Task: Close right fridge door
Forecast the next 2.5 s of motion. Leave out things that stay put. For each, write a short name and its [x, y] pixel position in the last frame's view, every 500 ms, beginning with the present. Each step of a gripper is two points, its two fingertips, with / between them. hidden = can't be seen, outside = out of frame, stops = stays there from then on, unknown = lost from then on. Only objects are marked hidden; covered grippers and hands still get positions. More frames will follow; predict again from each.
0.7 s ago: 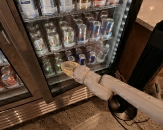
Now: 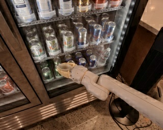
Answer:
robot gripper: [57, 68]/[59, 66] [53, 73]/[55, 71] [54, 73]/[55, 71] [54, 73]/[55, 71] [53, 77]/[56, 74] [52, 82]/[56, 77]

